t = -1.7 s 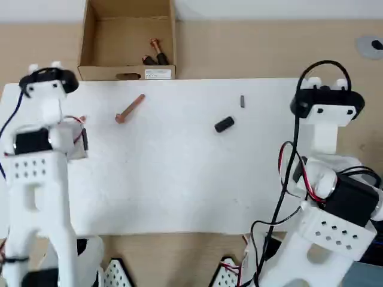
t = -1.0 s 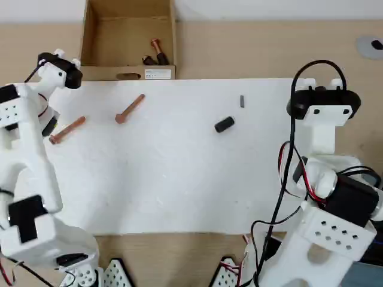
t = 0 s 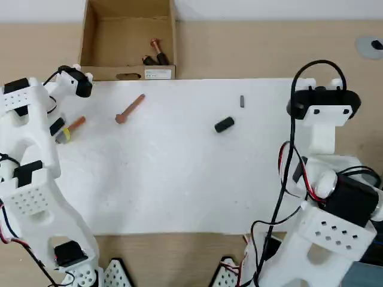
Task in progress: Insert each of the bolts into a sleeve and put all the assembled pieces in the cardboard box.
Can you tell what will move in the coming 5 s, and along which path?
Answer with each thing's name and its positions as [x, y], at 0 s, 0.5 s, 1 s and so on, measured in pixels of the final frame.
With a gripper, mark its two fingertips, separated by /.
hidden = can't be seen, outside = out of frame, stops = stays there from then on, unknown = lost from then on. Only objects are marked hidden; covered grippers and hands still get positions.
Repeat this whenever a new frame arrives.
copper bolt: [68, 130] [69, 127] [69, 124] [68, 132] [66, 140] [63, 146] [66, 153] stops
left gripper: [66, 141]/[55, 130] [70, 137]/[60, 131] [74, 133]/[66, 132] [74, 139]/[69, 135] [74, 145]/[72, 138] [73, 149]/[73, 140] [70, 140]/[71, 124] [55, 123]/[67, 111] [63, 138]/[45, 130] [73, 142]/[56, 133] [76, 150]/[59, 140]
right gripper: [304, 148]/[317, 148] [304, 149]/[317, 149] [304, 149]/[317, 149] [303, 153]/[316, 153] [302, 156]/[315, 156] stops

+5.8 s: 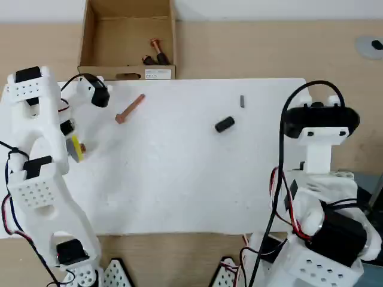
copper bolt: [66, 153] hidden hidden [72, 127] [80, 131] [93, 140] [107, 146] [124, 139] [144, 147] [154, 157] [162, 164]
left gripper: [80, 162]/[62, 151] [77, 155]/[64, 147] [74, 147]/[66, 143] [81, 131]/[73, 128] [89, 123]/[81, 121] [96, 129]/[86, 131] [106, 134]/[94, 140] [122, 126]/[110, 134] [144, 134]/[132, 141] [153, 143]/[141, 149] [160, 148]/[149, 154]
right gripper: [302, 159]/[315, 159] [302, 159]/[315, 159] [302, 159]/[315, 159] [305, 157]/[318, 157] [301, 147]/[314, 148] [280, 145]/[294, 146] [251, 154]/[265, 152] [216, 171]/[228, 165] [196, 187]/[206, 179] [188, 194]/[197, 185] [186, 194]/[196, 185]

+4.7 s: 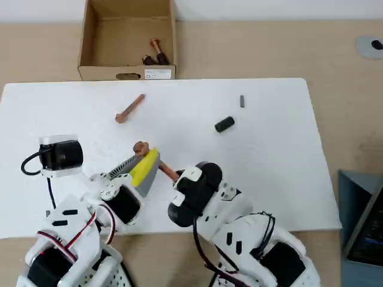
copper bolt: [159, 163] [165, 164] [176, 175] [188, 187] [191, 188] [210, 174] hidden hidden hidden hidden hidden
left gripper: [157, 148]/[145, 154] [163, 148]/[151, 154] [169, 167]/[160, 164] [176, 185]/[168, 174] [167, 166]/[146, 162] [102, 148]/[92, 149] [86, 165]/[78, 166] [88, 176]/[81, 177] stops
right gripper: [186, 194]/[196, 185] [186, 194]/[196, 185] [188, 196]/[198, 186] [189, 197]/[200, 187] [190, 197]/[200, 187] [206, 181]/[216, 173] [231, 161]/[244, 155] [227, 105]/[240, 101] [205, 81]/[216, 77] [179, 67]/[189, 62] [157, 56]/[167, 50]

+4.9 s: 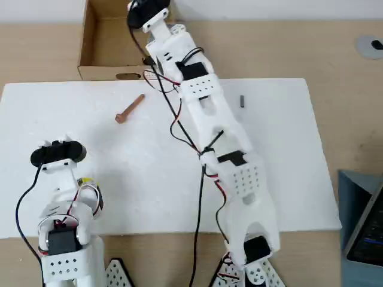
right gripper: [159, 55]/[168, 50] [152, 59]/[163, 52] [150, 55]/[166, 46] [172, 53]/[189, 43] [191, 59]/[208, 51] [203, 77]/[222, 72] [209, 102]/[230, 100] [205, 118]/[225, 121] [207, 119]/[228, 125] [209, 121]/[230, 128] [220, 121]/[230, 127]

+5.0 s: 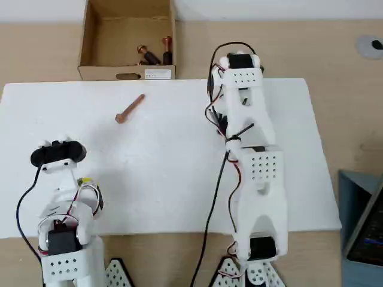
left gripper: [87, 178]/[80, 179] [87, 178]/[80, 179] [87, 175]/[79, 176] [86, 172]/[77, 173] [86, 166]/[77, 167] [91, 145]/[81, 146] [102, 121]/[91, 119] [123, 114]/[112, 109] [137, 115]/[124, 107] [134, 115]/[122, 108] [134, 119]/[124, 112]
right gripper: [220, 121]/[230, 127] [218, 117]/[229, 123] [234, 123]/[245, 130] [250, 130]/[262, 137] [263, 141]/[275, 148] [266, 159]/[278, 165] [275, 161]/[287, 168] [280, 161]/[291, 168] stops

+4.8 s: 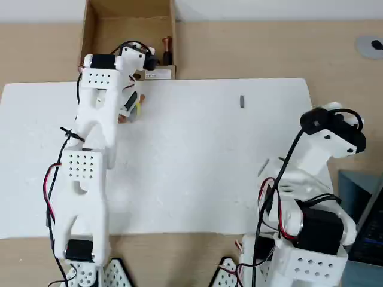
copper bolt: [130, 109] [132, 109] [103, 97] [87, 106] [78, 122] [69, 135] [69, 145] [75, 152] stops
left gripper: [133, 121]/[121, 112] [135, 116]/[127, 112] [108, 103]/[100, 103] [92, 114]/[93, 110] [83, 132]/[89, 123] [76, 143]/[79, 133] [70, 144]/[73, 127] [65, 143]/[69, 131] [62, 145]/[64, 141] [66, 151]/[62, 145] [70, 157]/[61, 149]

